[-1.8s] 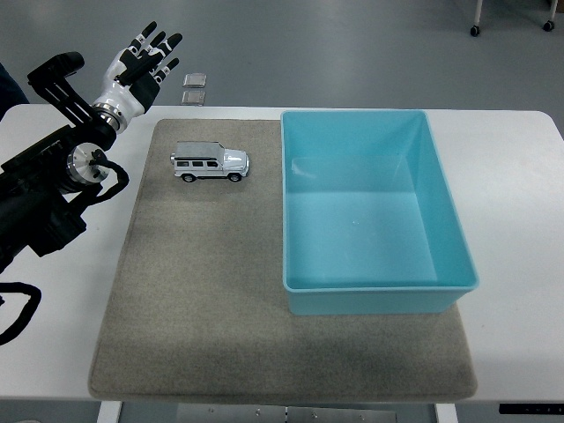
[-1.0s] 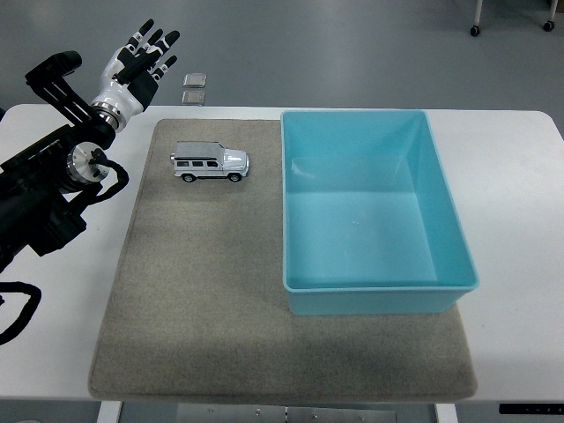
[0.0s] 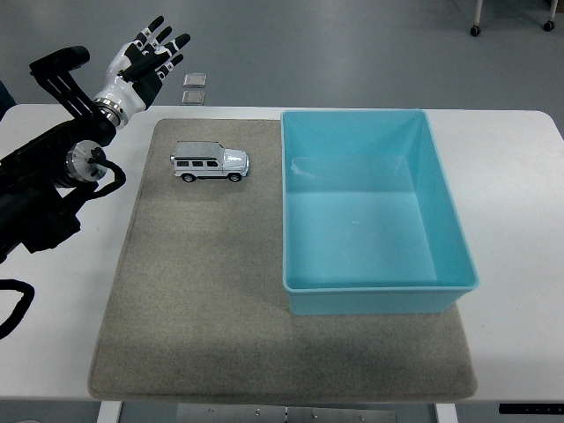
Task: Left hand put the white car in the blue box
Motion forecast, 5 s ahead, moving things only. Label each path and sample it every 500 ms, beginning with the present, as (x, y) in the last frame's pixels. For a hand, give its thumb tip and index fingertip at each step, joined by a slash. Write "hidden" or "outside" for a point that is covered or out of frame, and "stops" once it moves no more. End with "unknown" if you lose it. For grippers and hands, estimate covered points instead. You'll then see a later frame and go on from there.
white toy car: (210, 162) (210, 162) (210, 162) (210, 162) (210, 162) (209, 161) (209, 154) (216, 127) (239, 98) (290, 107) (329, 134)
black and white robot hand: (188, 37)/(161, 18) (221, 79)/(202, 29) (221, 131)/(228, 73) (216, 165)/(242, 106) (209, 175)/(238, 125) (207, 177)/(231, 142) (208, 170)/(227, 140) (213, 143)/(233, 112) (236, 115)/(259, 82) (283, 127)/(311, 93) (319, 153)/(350, 120)

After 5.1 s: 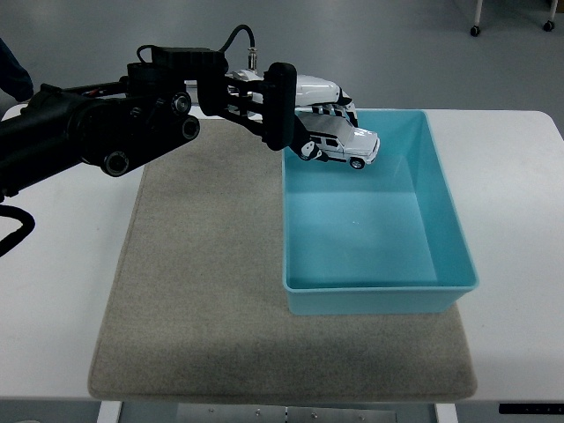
white toy car: (336, 140) (338, 166) (340, 179) (361, 228) (371, 239) stops
black and white robot hand: (326, 160)/(357, 126) (330, 184)/(360, 154) (331, 191)/(361, 165) (330, 189)/(364, 156) (316, 170)/(359, 112) (276, 116)/(298, 48) (242, 61)/(229, 10) (202, 17)/(171, 0) (178, 3)/(146, 0) (164, 0)/(141, 0) (163, 2)/(139, 0)

